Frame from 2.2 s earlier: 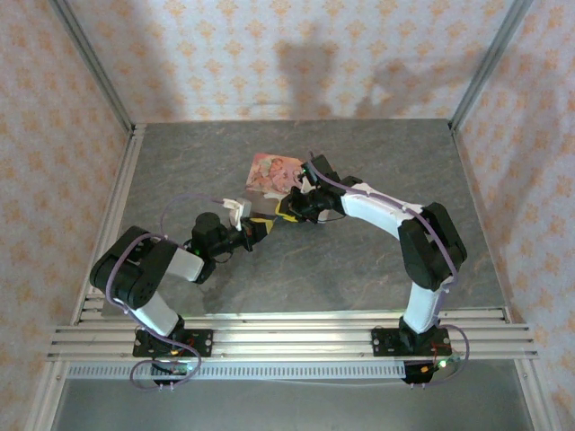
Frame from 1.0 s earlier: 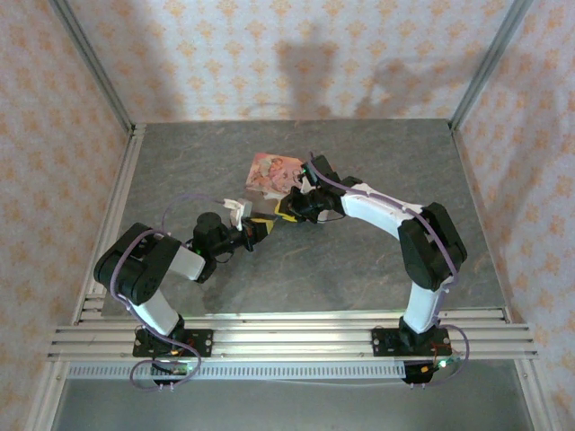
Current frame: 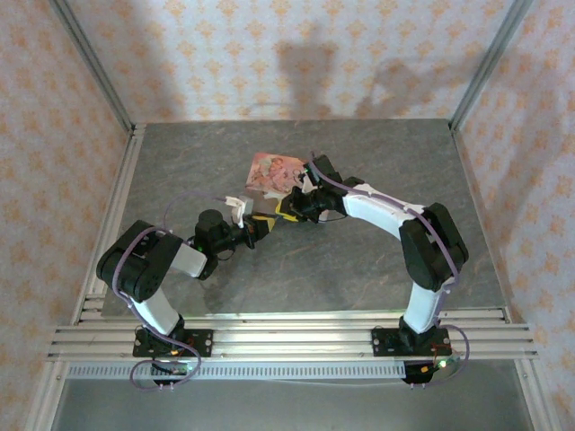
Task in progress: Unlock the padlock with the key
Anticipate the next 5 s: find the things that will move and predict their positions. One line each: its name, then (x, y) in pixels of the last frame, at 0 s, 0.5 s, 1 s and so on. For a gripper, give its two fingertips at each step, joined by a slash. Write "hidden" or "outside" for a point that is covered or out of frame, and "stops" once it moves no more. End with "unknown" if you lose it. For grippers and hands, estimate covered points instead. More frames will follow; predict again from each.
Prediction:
robot's left gripper: (273, 220)/(273, 220) (276, 223)/(276, 223) (277, 224)/(277, 224) (275, 221)/(275, 221) (273, 223)/(273, 223) (270, 220)/(270, 220) (275, 224)/(275, 224) (278, 227)/(278, 227) (279, 225)/(279, 225) (278, 231)/(278, 231) (275, 223)/(275, 223)
robot's right gripper: (280, 213)/(283, 215) (282, 216)/(285, 217) (283, 216)/(285, 218) (282, 215)/(284, 217) (280, 217)/(282, 218) (276, 212)/(279, 214) (280, 216)/(283, 218) (284, 221)/(286, 222) (285, 219)/(287, 220) (284, 225)/(286, 226) (284, 218)/(285, 219)

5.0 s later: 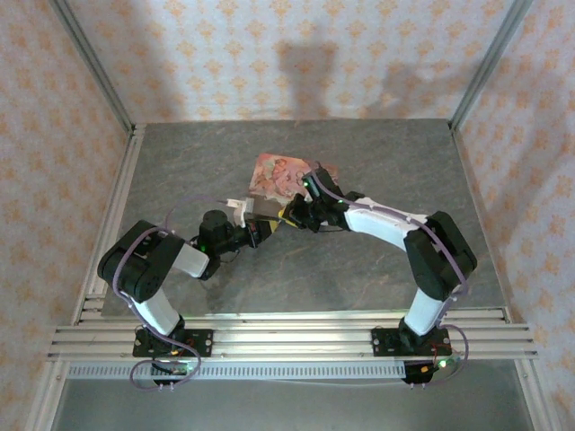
robot's right gripper: (284, 218)/(285, 219) (285, 219)/(285, 219) (285, 225)/(285, 225) (277, 223)/(289, 232) (278, 220)/(291, 230) (277, 218)/(289, 227) (281, 220)/(285, 223) stops

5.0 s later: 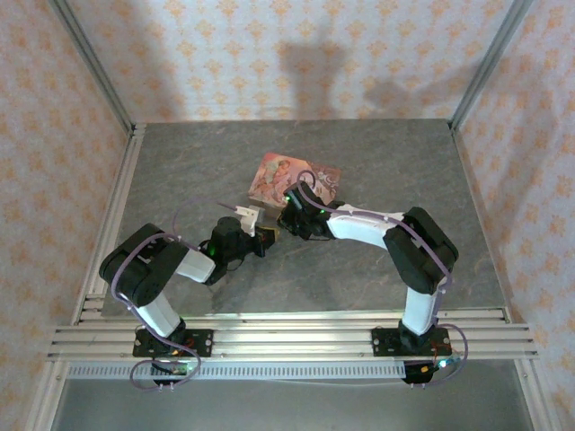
robot's left gripper: (277, 230)/(277, 230) (276, 225)/(279, 226) (252, 217)/(264, 218) (262, 236)/(270, 237) (270, 229)/(274, 229) (272, 229)/(275, 229) (272, 229)/(275, 229) (271, 232)/(274, 232) (273, 231)/(275, 231) stops

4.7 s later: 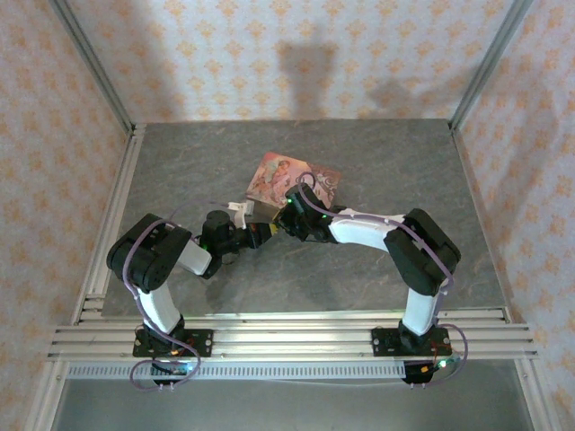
robot's left gripper: (275, 228)/(275, 228) (279, 230)/(279, 230) (291, 238)/(291, 238) (288, 241)/(288, 241) (285, 243)/(285, 243) (280, 240)/(280, 240) (279, 241)/(279, 241) (280, 240)/(281, 240) (281, 238)/(281, 238) (281, 239)/(281, 239) (274, 236)/(274, 236)
robot's right gripper: (277, 221)/(280, 223) (280, 222)/(282, 224) (292, 230)/(295, 232) (289, 232)/(296, 236) (286, 218)/(298, 225) (287, 229)/(302, 237) (278, 227)/(292, 236) (273, 227)/(284, 234) (280, 229)/(286, 233) (285, 226)/(294, 233) (299, 226)/(309, 233)

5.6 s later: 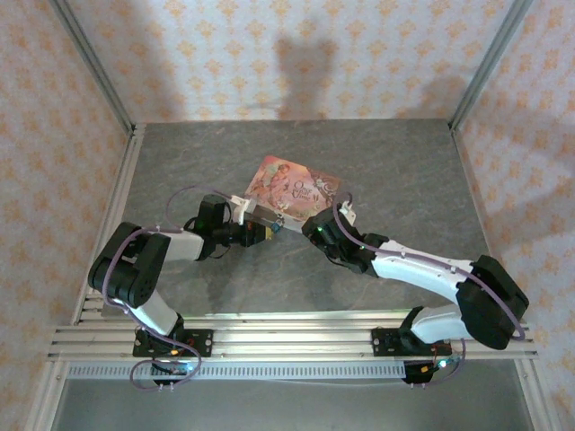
robot's left gripper: (270, 232)/(271, 232) (266, 234)/(266, 234) (265, 233)/(265, 233) (267, 231)/(267, 231) (268, 231)/(268, 231) (259, 226)/(267, 228) (261, 237)/(267, 237) (266, 240)/(269, 240) (272, 236)/(272, 236) (274, 232)/(274, 232) (260, 234)/(267, 235)
robot's right gripper: (308, 225)/(318, 233) (280, 231)/(292, 240) (268, 222)/(279, 232) (271, 218)/(279, 227) (274, 221)/(277, 224) stops

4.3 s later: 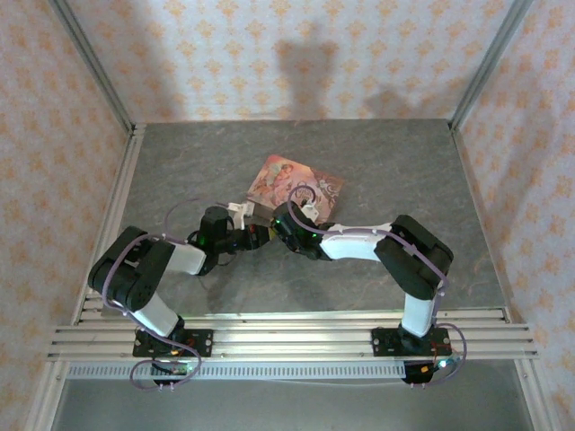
robot's left gripper: (274, 233)/(274, 233) (265, 230)/(269, 230) (264, 240)/(269, 240) (270, 238)/(271, 238) (272, 237)/(273, 237) (274, 236)/(274, 236) (261, 231)/(266, 231) (263, 236)/(269, 236) (272, 231)/(274, 231) stops

